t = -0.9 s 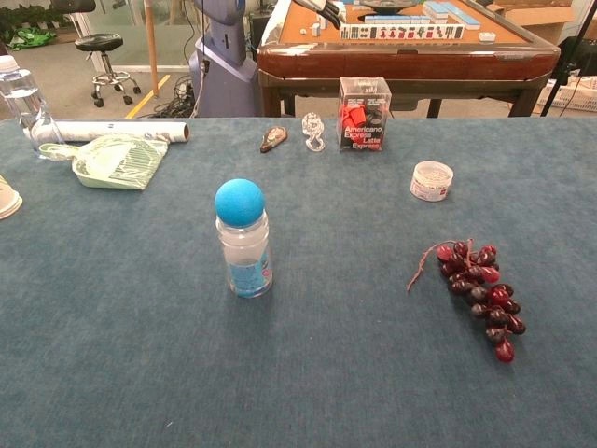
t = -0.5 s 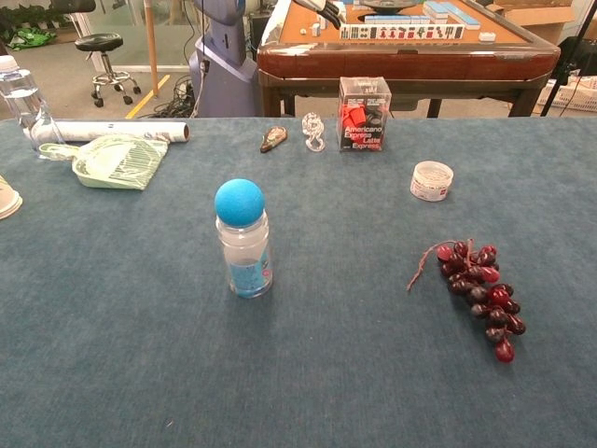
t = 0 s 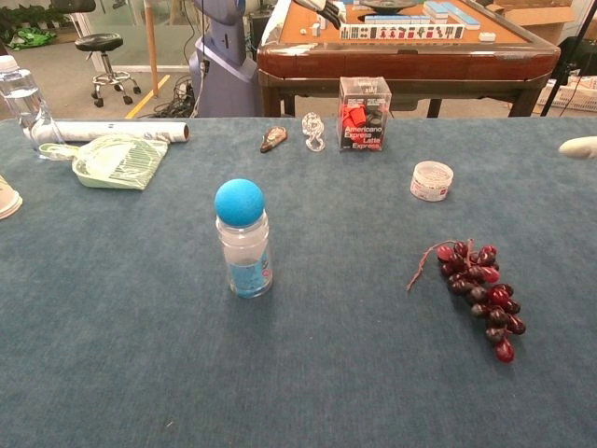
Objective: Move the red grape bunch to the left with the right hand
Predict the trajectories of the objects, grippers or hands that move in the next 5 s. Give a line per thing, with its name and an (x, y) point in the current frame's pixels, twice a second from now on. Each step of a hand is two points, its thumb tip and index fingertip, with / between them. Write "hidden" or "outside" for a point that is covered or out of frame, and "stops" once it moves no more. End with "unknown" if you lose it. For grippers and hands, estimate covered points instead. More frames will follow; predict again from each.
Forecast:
red grape bunch: (481, 291) (481, 291) (439, 273) (401, 259) (384, 255) (382, 256) (382, 257) (381, 256) (360, 243) (354, 226) (353, 225)
right robot hand: (595, 266)/(560, 149) (525, 312)/(455, 206) (471, 281)/(411, 181) (424, 251)/(373, 158) (396, 231)/(351, 140) (396, 248)/(344, 150) (420, 278)/(356, 175) (410, 273)/(352, 176) (387, 247)/(337, 158) (374, 212)/(338, 125) (369, 203)/(336, 113)

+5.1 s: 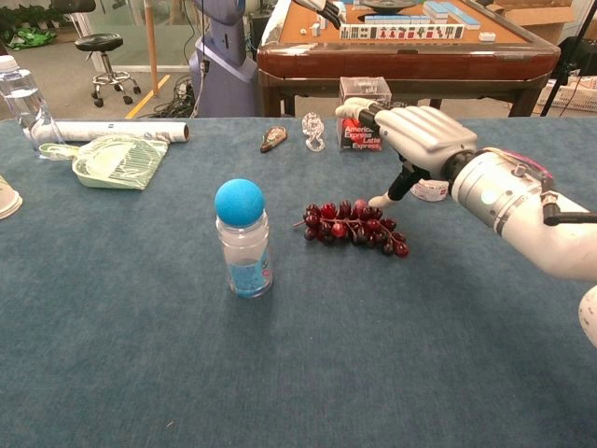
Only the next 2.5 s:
right robot hand: (368, 203)/(336, 112) (363, 229)/(322, 137) (378, 218)/(343, 133) (398, 193)/(363, 104) (418, 189)/(378, 92) outside

